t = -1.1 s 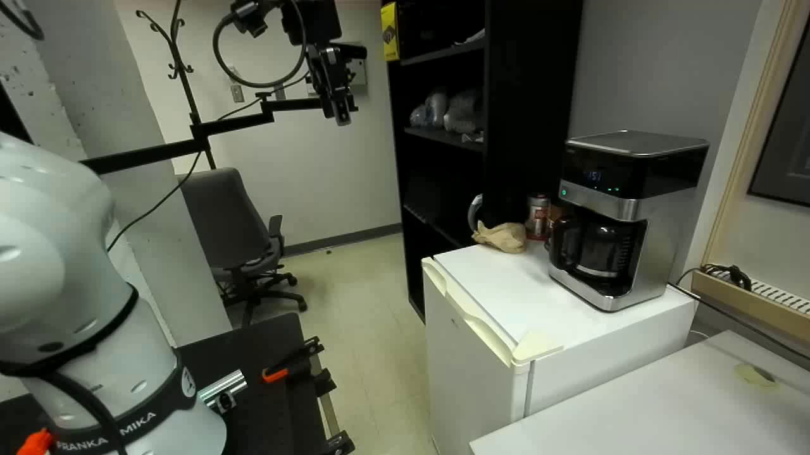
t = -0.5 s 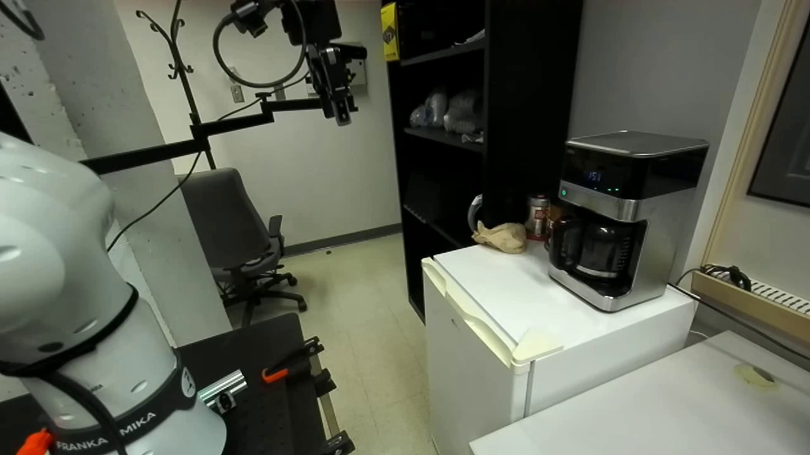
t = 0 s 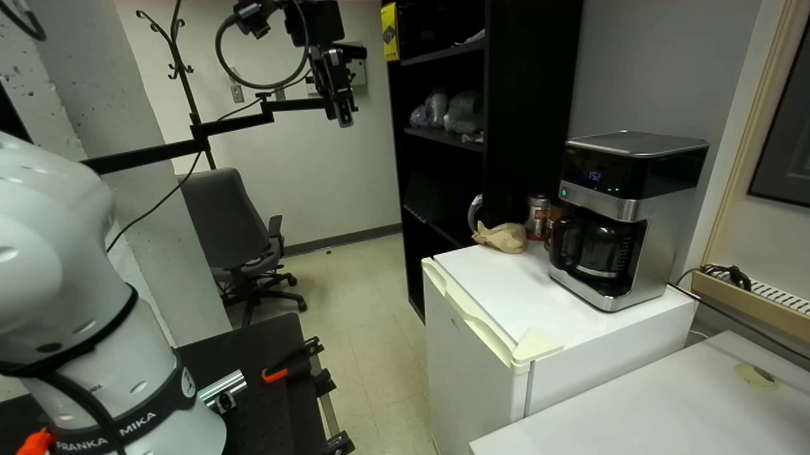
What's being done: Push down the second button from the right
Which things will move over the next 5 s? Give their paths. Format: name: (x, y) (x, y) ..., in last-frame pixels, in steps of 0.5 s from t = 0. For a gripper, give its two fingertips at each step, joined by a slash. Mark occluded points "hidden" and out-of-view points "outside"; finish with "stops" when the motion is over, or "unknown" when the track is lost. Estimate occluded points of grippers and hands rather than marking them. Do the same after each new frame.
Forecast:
gripper: (350, 126)/(338, 119) (391, 141)/(379, 133) (434, 159)/(420, 149) (465, 170)/(451, 159) (501, 181)/(486, 169) (532, 194)/(524, 188) (562, 192)/(562, 191) (581, 191)/(581, 191) (596, 196)/(596, 196) (602, 201)/(602, 201) (605, 201)/(604, 201)

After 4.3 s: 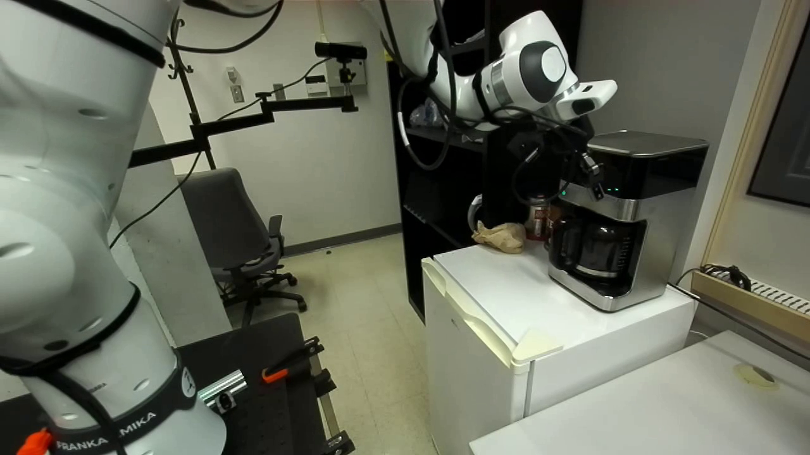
gripper: (601, 200)/(601, 200) (602, 202)/(602, 201) (608, 202)/(608, 202) (607, 206)/(607, 205) (607, 207)/(607, 207) (610, 207)/(610, 207) (616, 200)/(616, 200) (602, 201)/(602, 201) (554, 203)/(554, 203) (531, 203)/(531, 203) (534, 207)/(529, 202)

